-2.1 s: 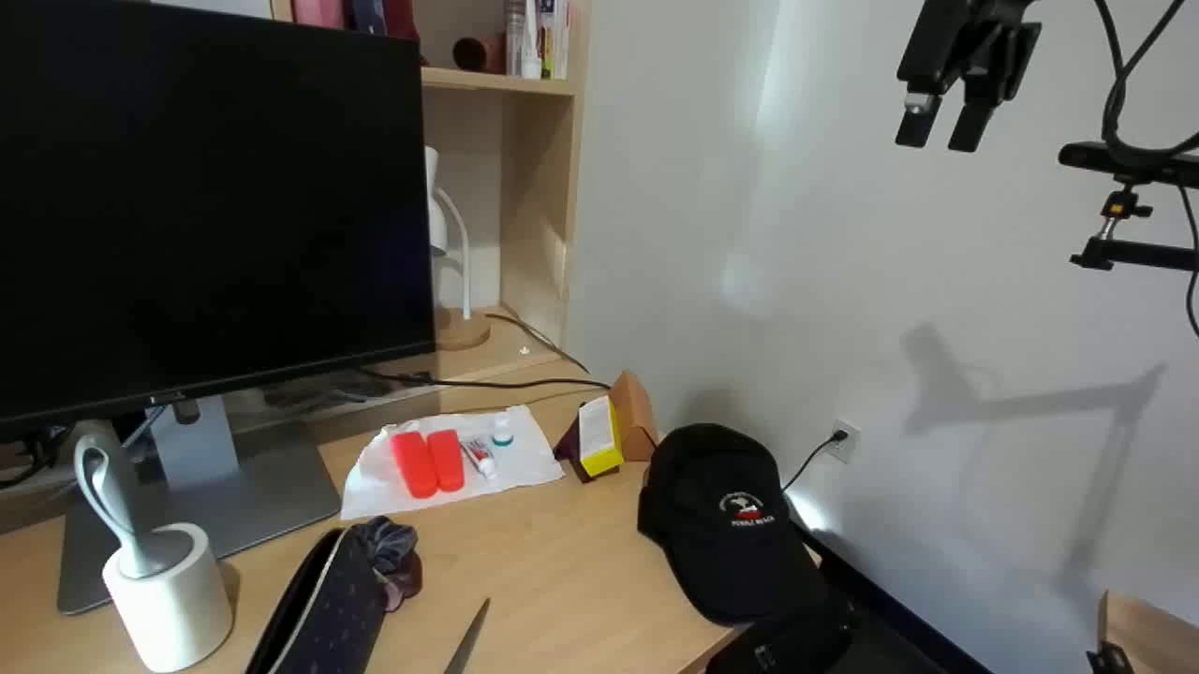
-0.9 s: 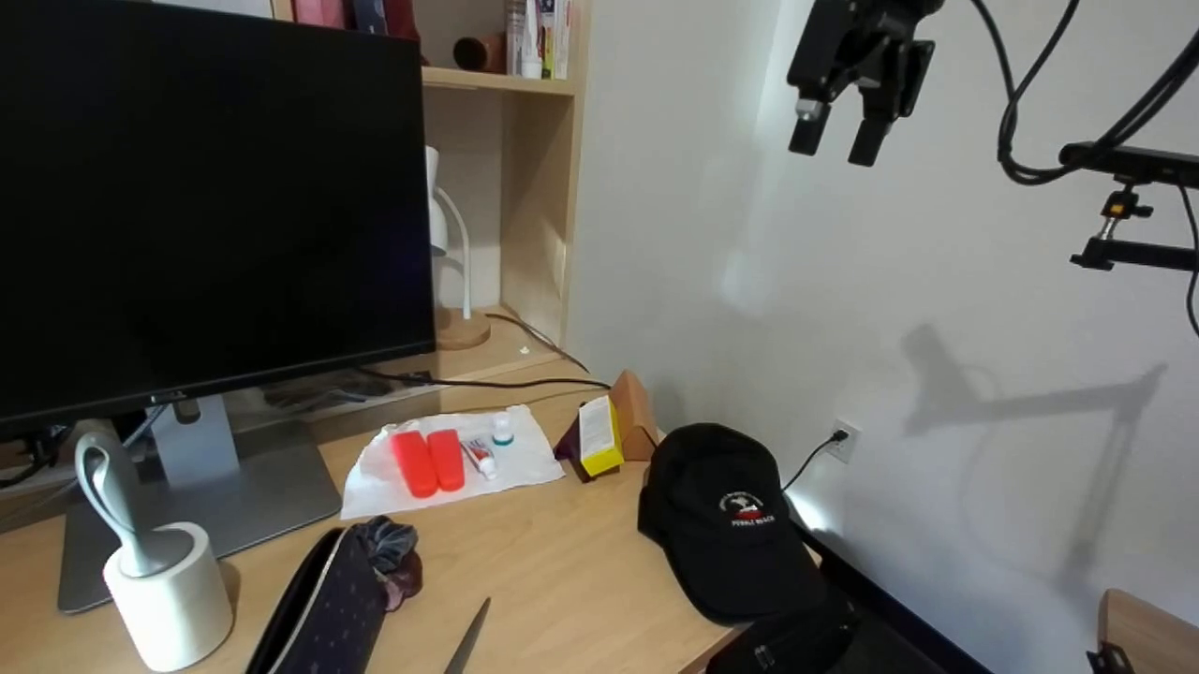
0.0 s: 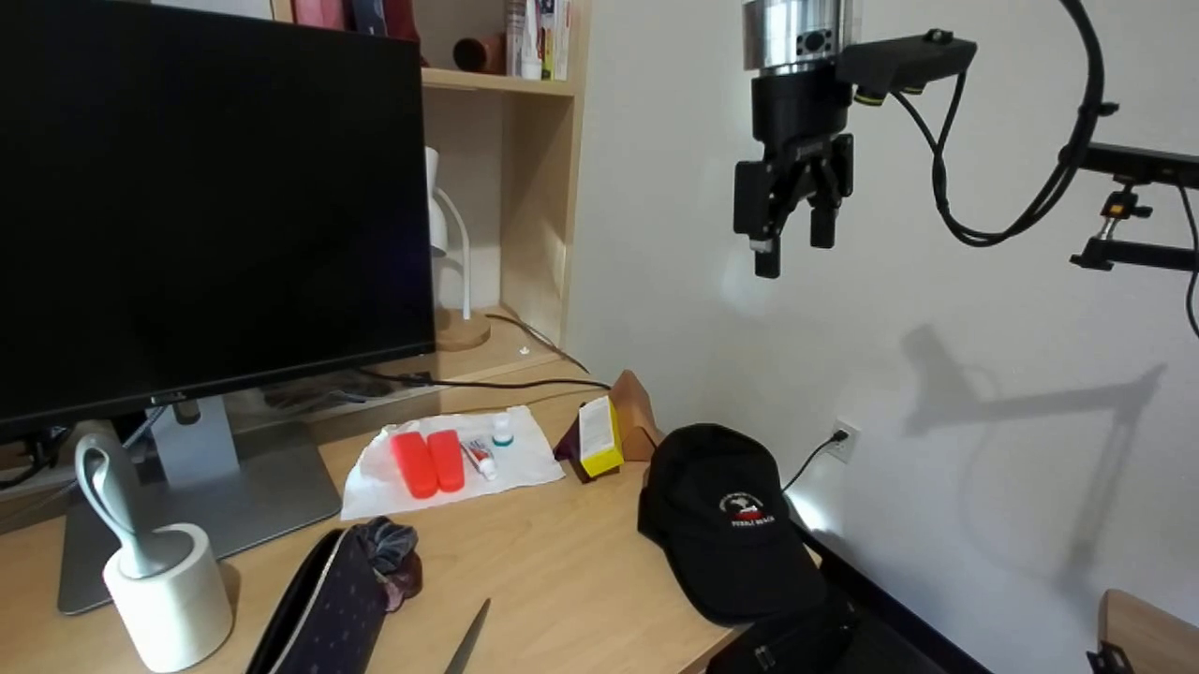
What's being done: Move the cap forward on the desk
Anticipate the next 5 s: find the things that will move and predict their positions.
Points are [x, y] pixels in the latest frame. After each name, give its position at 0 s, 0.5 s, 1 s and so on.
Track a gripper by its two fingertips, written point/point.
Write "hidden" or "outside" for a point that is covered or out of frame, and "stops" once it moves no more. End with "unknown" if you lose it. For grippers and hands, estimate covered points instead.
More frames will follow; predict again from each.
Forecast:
gripper: [821, 247]/[770, 274] [807, 318]/[776, 362] [773, 415]/[758, 472] [772, 414]/[763, 475] [759, 476]/[769, 556] [753, 544]/[753, 634] [745, 543]/[731, 626] [744, 533]/[725, 611] [738, 546]/[726, 597] [718, 560]/[712, 586] [684, 585]/[683, 591]

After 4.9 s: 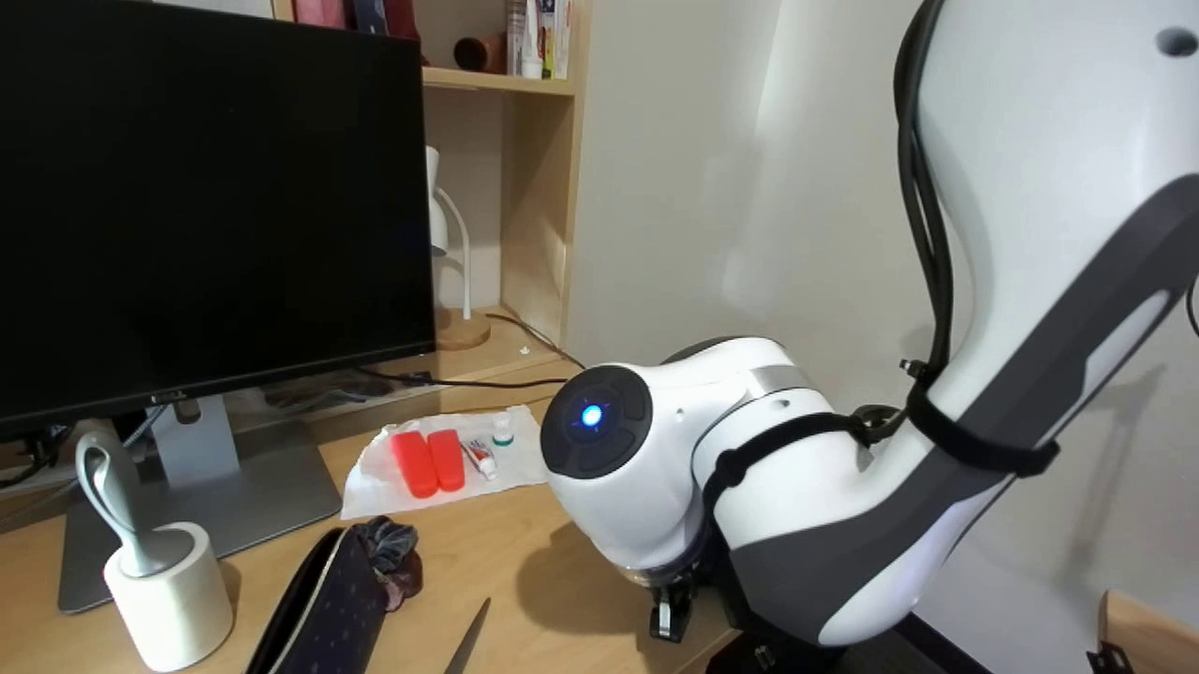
black baseball cap: [727, 522] [727, 522] hidden hidden hidden hidden hidden hidden hidden [716, 491] [703, 462]
gripper: [688, 582]/[688, 589] [667, 574]/[664, 608] [748, 528]/[748, 604] [776, 520]/[780, 612] [772, 523]/[775, 616] [759, 530]/[757, 619] [750, 515]/[747, 600] [742, 501]/[739, 573] [744, 514]/[742, 548] [737, 504]/[735, 518] [724, 471]/[720, 479]

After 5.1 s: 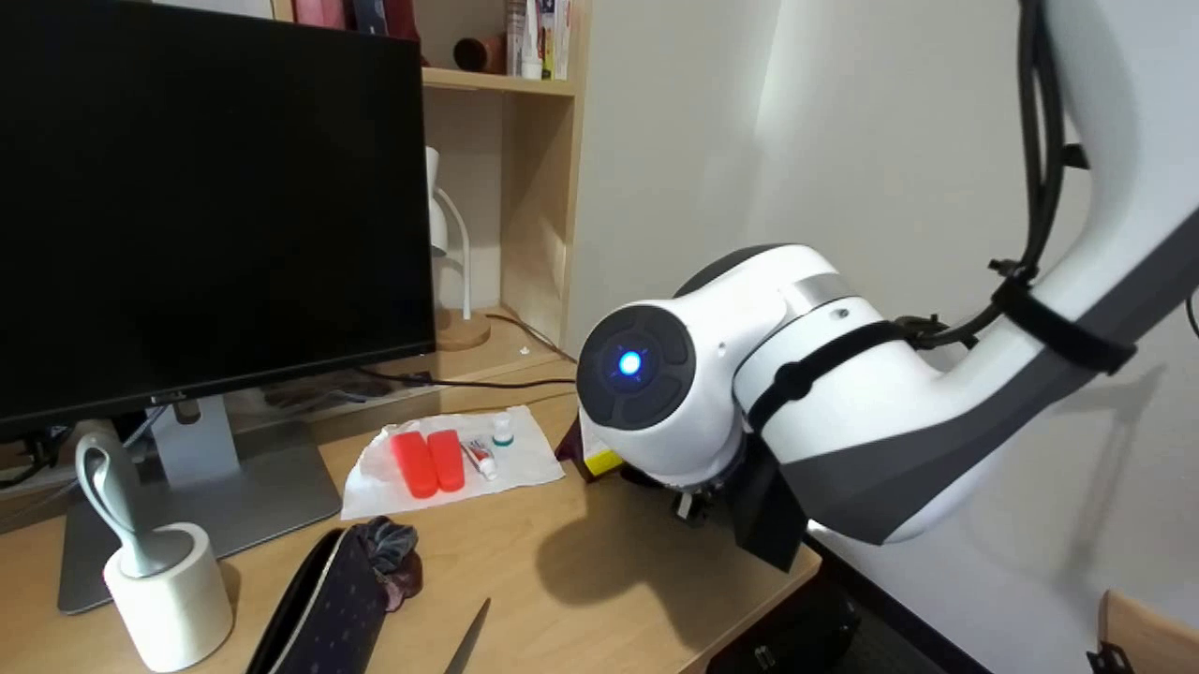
black baseball cap: [701, 457] [701, 436] [681, 425] [660, 414] [637, 377] [614, 324] [594, 260] [590, 252] [594, 213] [572, 219] [552, 246]
gripper: [722, 467]/[718, 475] [731, 432]/[726, 440] [736, 430]/[730, 438] [715, 400]/[709, 408] [667, 306]/[662, 313] [657, 287]/[652, 294] [637, 212]/[631, 218] [633, 202]/[627, 208] [631, 157]/[625, 162] [616, 157]/[611, 162] [585, 207]/[579, 211]

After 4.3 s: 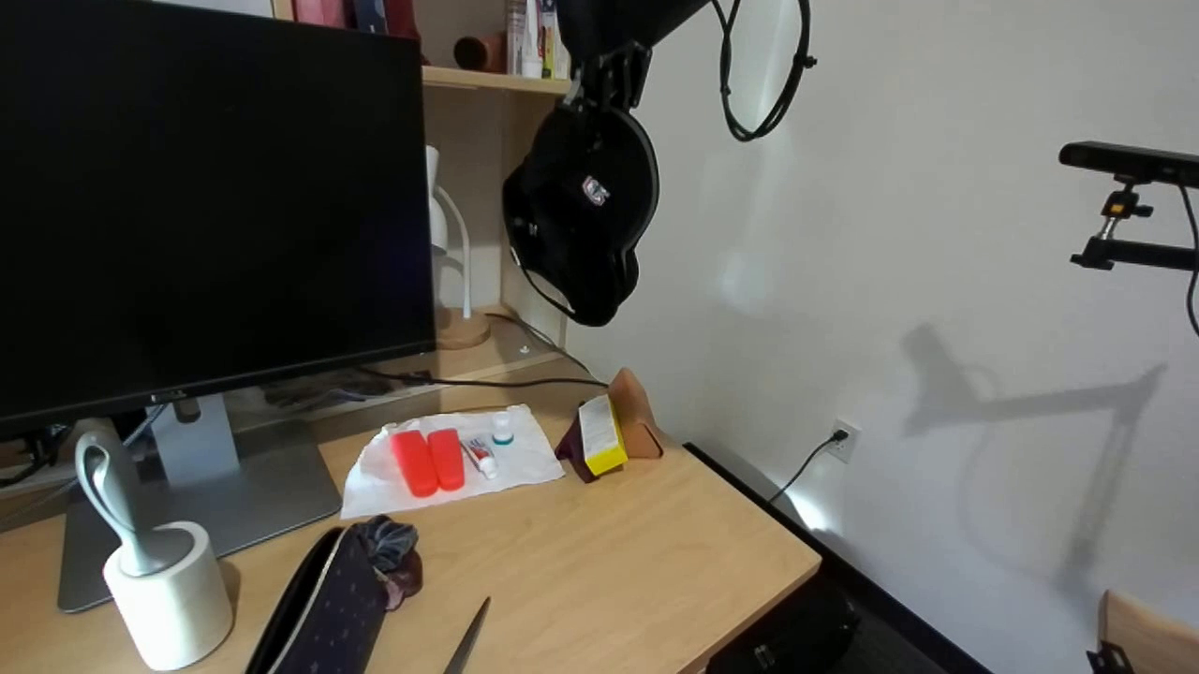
black baseball cap: [579, 210] [559, 237] [538, 264] [539, 282] [543, 297] [554, 294] [545, 320] [531, 359] stops
gripper: [617, 151]/[612, 156] [593, 194]/[588, 198] [576, 214]/[571, 218] [565, 230]/[560, 234] [572, 250]/[567, 254] [581, 249]/[576, 253] [563, 274]/[559, 279] [565, 266]/[550, 286] [558, 239]/[525, 274] [606, 183]/[578, 217] [624, 190]/[608, 223]

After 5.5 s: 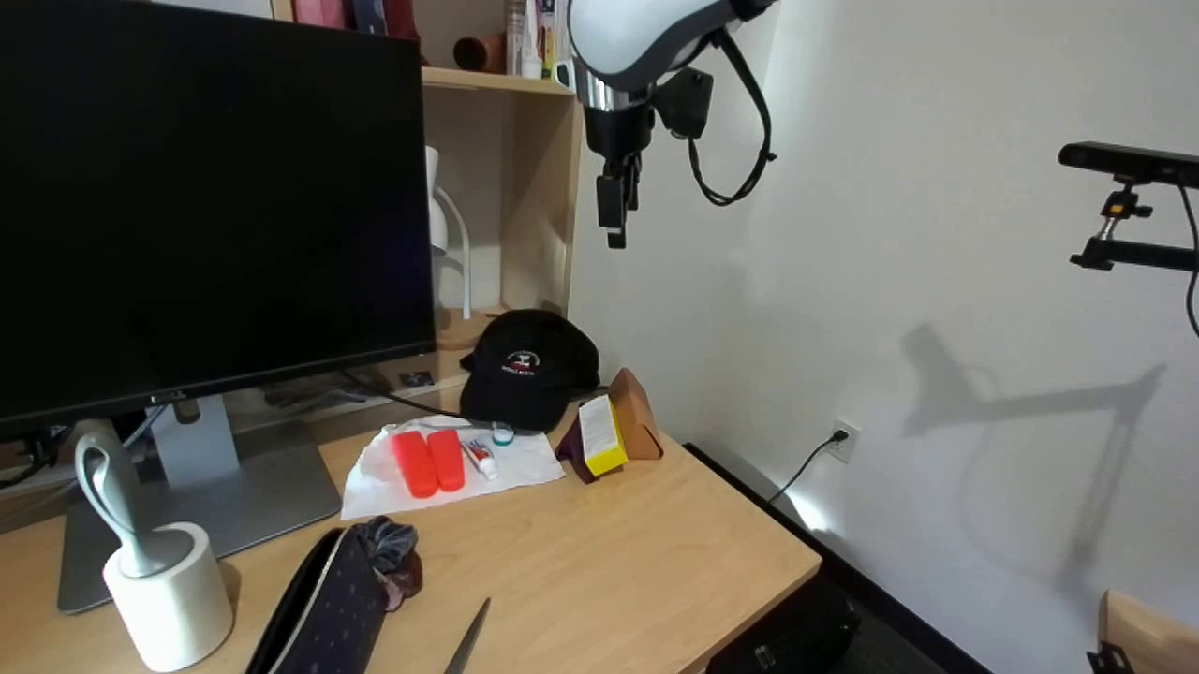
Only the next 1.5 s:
gripper: [631, 210]/[619, 245] [667, 231]/[644, 260] [748, 275]/[718, 299] [796, 288]/[765, 313]

